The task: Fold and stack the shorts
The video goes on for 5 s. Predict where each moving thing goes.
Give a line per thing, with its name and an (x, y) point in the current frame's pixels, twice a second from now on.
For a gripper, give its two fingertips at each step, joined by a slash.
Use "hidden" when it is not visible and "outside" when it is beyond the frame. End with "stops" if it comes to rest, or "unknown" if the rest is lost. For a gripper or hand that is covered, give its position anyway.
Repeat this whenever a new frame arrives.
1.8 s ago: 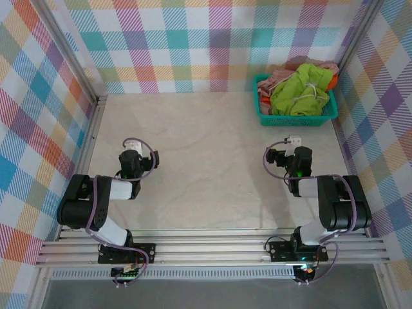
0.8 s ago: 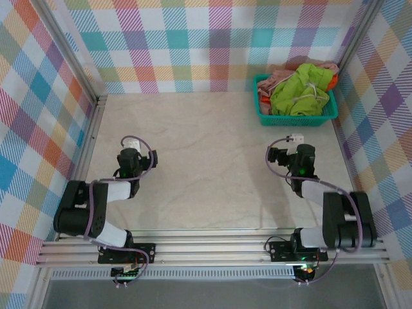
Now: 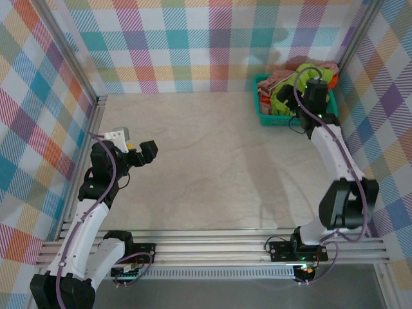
lime green shorts: (301, 92) (301, 92) (301, 92) (295, 93) (236, 123) (176, 154) (139, 173) (136, 174) (140, 172) (154, 175) (166, 178)
robot's left gripper: (132, 145)/(153, 142) (136, 151)/(156, 148) (136, 153)/(156, 150) (136, 153)/(156, 149) (136, 152)/(155, 148) (134, 151)/(153, 146) (130, 160)/(149, 150) (155, 163)/(171, 158) (159, 155)/(160, 155) (174, 141)/(180, 138) (140, 144)/(158, 133)
robot's right gripper: (284, 92)/(301, 104) (299, 90)/(309, 104) (299, 102)/(299, 102) (294, 94)/(295, 94) (247, 68)/(247, 68) (177, 136)/(184, 133) (192, 150)/(206, 147) (197, 161)/(214, 161) (189, 172)/(204, 176) (211, 151)/(223, 159) (198, 161)/(213, 163)

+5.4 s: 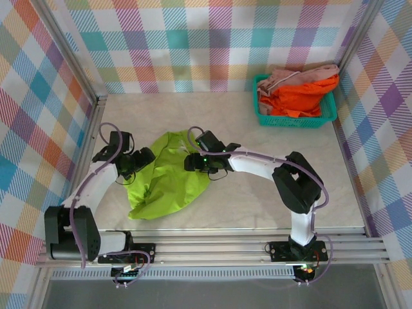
lime green shorts: (166, 178) (174, 170) (183, 163) (186, 161) (186, 161) (185, 159) (184, 155) (181, 156) (178, 156) (177, 155) (182, 150)
robot's left gripper: (135, 170)/(151, 158) (146, 151)/(146, 151) (139, 128)/(153, 119) (144, 184)/(158, 174) (146, 206)/(158, 196) (157, 194)/(157, 194) (132, 164)/(132, 164) (127, 167)/(127, 167) (130, 169)/(130, 169) (132, 169)/(132, 169) (126, 162)/(126, 162)
robot's right gripper: (188, 167)/(201, 168) (216, 154)/(216, 154) (217, 148)/(231, 150) (221, 157)/(237, 160) (234, 160)/(248, 167) (236, 165)/(249, 172) (235, 172)/(243, 180) (223, 170)/(229, 179) (217, 164)/(222, 173) (213, 157)/(215, 164) (224, 143)/(224, 143)

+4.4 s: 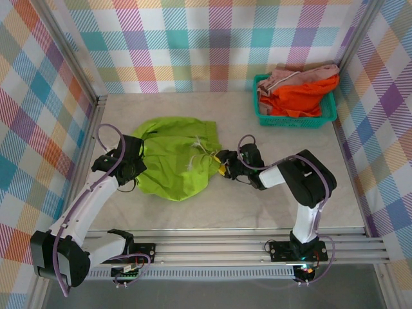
lime green shorts: (176, 156) (181, 151) (187, 150) (192, 161) (191, 162) (188, 160) (185, 158) (182, 152) (183, 150) (193, 167) (199, 178)
robot's left gripper: (132, 169)/(132, 169) (130, 168)/(130, 168) (122, 154)/(122, 154) (131, 173)/(132, 173) (134, 174)/(134, 174) (135, 172)/(135, 172) (136, 171)/(137, 171) (133, 168)/(133, 168) (114, 147)/(114, 147) (133, 180)/(133, 180) (129, 159)/(144, 151)
robot's right gripper: (214, 157)/(217, 166) (218, 153)/(218, 154) (243, 139)/(243, 139) (244, 170)/(253, 176) (248, 189)/(254, 195) (236, 171)/(244, 179) (233, 175)/(239, 181) (235, 170)/(235, 170) (249, 148)/(250, 148) (257, 176)/(257, 176) (256, 192)/(271, 198)

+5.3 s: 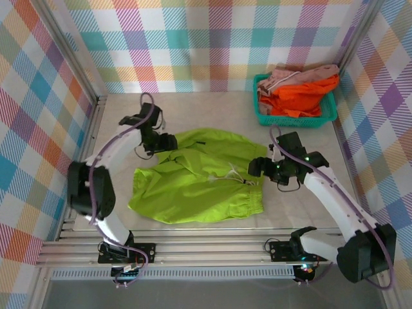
lime green shorts: (199, 178) (199, 178) (195, 175) (189, 168) (182, 161) (182, 161) (184, 160) (186, 160) stops
robot's left gripper: (159, 151)/(173, 148) (168, 149)/(172, 149) (166, 114)/(166, 114) (140, 107)/(161, 103) (147, 146)/(166, 138) (150, 156)/(168, 147) (149, 158)/(166, 148) (132, 174)/(150, 159) (128, 179)/(141, 167) (138, 168)/(142, 164) (130, 154)/(131, 153)
robot's right gripper: (251, 172)/(269, 177) (238, 154)/(255, 160) (237, 159)/(253, 165) (234, 150)/(250, 156) (210, 121)/(226, 126) (208, 124)/(223, 130) (211, 115)/(225, 122) (212, 107)/(228, 113) (220, 153)/(235, 160) (223, 161)/(238, 169) (225, 167)/(241, 175)

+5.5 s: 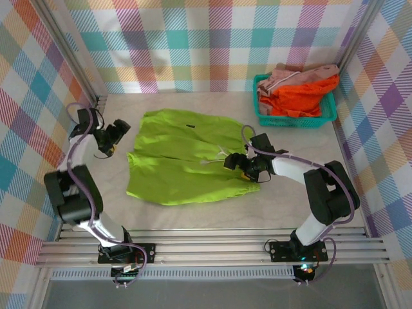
lime green shorts: (189, 158) (189, 158) (190, 158) (190, 158) (189, 158) (188, 157) (186, 155) (185, 153) (183, 157) (175, 162) (178, 162)
robot's left gripper: (117, 146)/(128, 130) (122, 190)/(134, 173) (126, 203)/(135, 190) (133, 195)/(136, 190) (127, 172)/(127, 172) (129, 178)/(129, 178) (130, 181)/(130, 180) (115, 160)/(115, 160) (105, 157)/(105, 157) (98, 130)/(98, 129) (116, 127)/(116, 127)
robot's right gripper: (226, 166)/(241, 175) (229, 154)/(245, 163) (238, 159)/(254, 169) (242, 171)/(258, 181) (250, 183)/(261, 195) (248, 185)/(254, 197) (244, 187)/(246, 191) (250, 176)/(251, 177) (256, 174)/(256, 174) (259, 152)/(260, 152) (251, 147)/(252, 148)

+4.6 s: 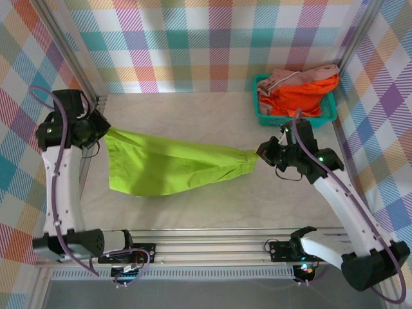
lime green shorts: (173, 163) (180, 161) (182, 159) (183, 157) (191, 156) (200, 156) (200, 156) (200, 156) (200, 156) (200, 155) (202, 158)
robot's left gripper: (102, 128)/(102, 128) (119, 128)/(119, 128) (118, 114)/(133, 98) (145, 163)/(159, 147) (135, 164)/(150, 147) (149, 198)/(160, 190) (158, 188)/(165, 183) (153, 191)/(162, 185) (159, 190)/(165, 186) (157, 178)/(157, 178) (144, 179)/(144, 179)
robot's right gripper: (258, 151)/(259, 152) (250, 144)/(250, 145) (244, 111)/(255, 124) (215, 133)/(228, 145) (228, 144)/(241, 157) (236, 141)/(248, 154) (236, 141)/(248, 154) (236, 141)/(248, 154) stops

